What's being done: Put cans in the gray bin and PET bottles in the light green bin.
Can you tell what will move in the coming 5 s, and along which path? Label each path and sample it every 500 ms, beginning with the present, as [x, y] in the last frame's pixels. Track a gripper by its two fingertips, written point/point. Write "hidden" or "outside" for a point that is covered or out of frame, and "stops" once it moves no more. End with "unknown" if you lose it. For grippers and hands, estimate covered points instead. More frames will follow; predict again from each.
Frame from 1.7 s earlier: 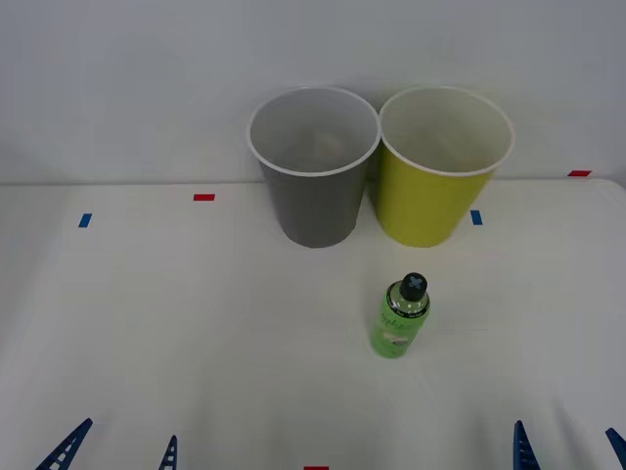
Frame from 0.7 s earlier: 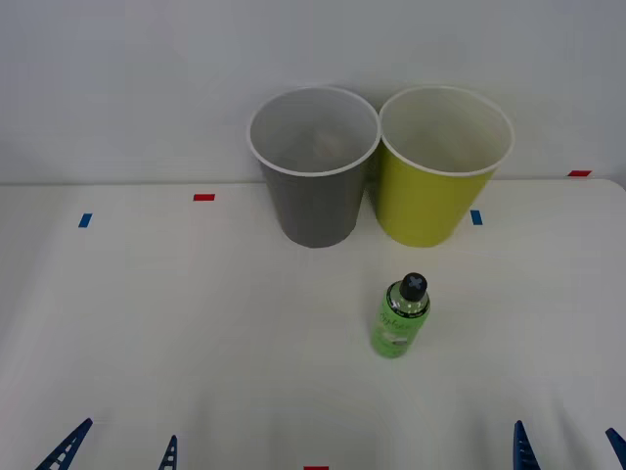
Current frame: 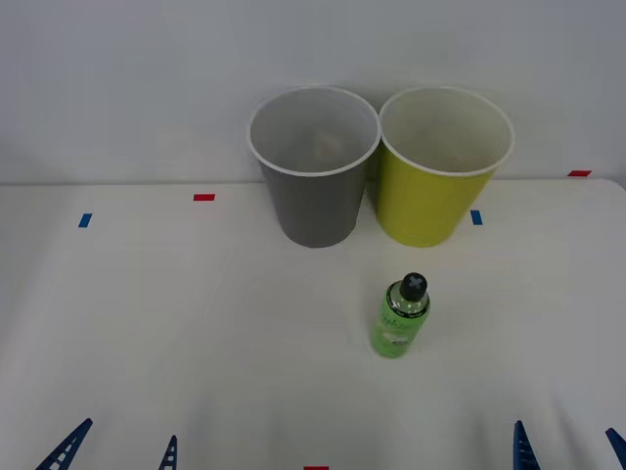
robot's right gripper: [523, 425]/[606, 431] [523, 425]/[606, 431] [519, 432]/[600, 438] [492, 431]/[573, 420] [463, 406]/[539, 385] [442, 397]/[516, 376] [408, 371]/[476, 345] [384, 341]/[448, 316] [374, 320]/[437, 296] [366, 306]/[427, 284] [388, 298]/[411, 289]

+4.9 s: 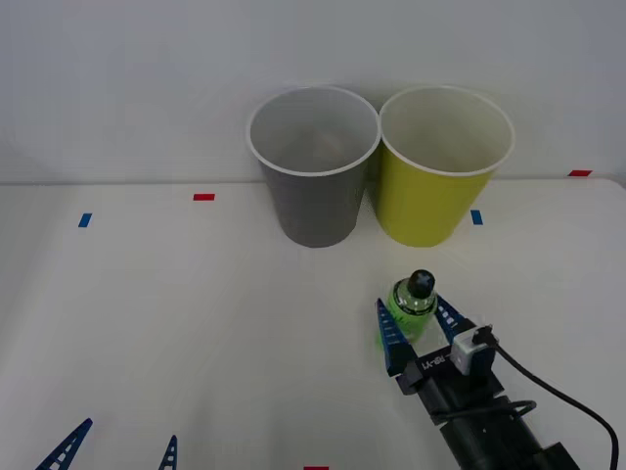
green PET bottle with black cap: [407, 315] [413, 313] [424, 304] [443, 284] [480, 250] [522, 213] [546, 168] [553, 119] [540, 80] [512, 53] [493, 42]
robot's right gripper: [382, 300]/[416, 287] [395, 294]/[403, 291] [410, 283]/[419, 279] [421, 261]/[430, 257] [485, 232]/[494, 229] [512, 190]/[522, 186] [534, 142]/[544, 139] [539, 86]/[548, 83] [520, 41]/[528, 39] [495, 13]/[504, 11] [475, 5]/[483, 4]

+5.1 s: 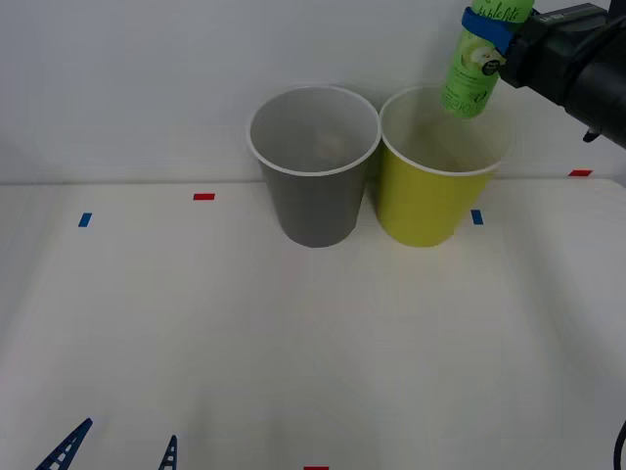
green PET bottle with black cap: [488, 40] [459, 114] [433, 177] [430, 178] stops
robot's right gripper: [475, 4]/[483, 2] [471, 1]/outside [440, 20]/[497, 5] [474, 83]/[537, 57] [504, 143]/[572, 120] [502, 160]/[577, 142] [506, 236]/[578, 227] [522, 321]/[594, 316] [542, 388]/[622, 389] [536, 427]/[617, 427] [527, 434]/[607, 433]

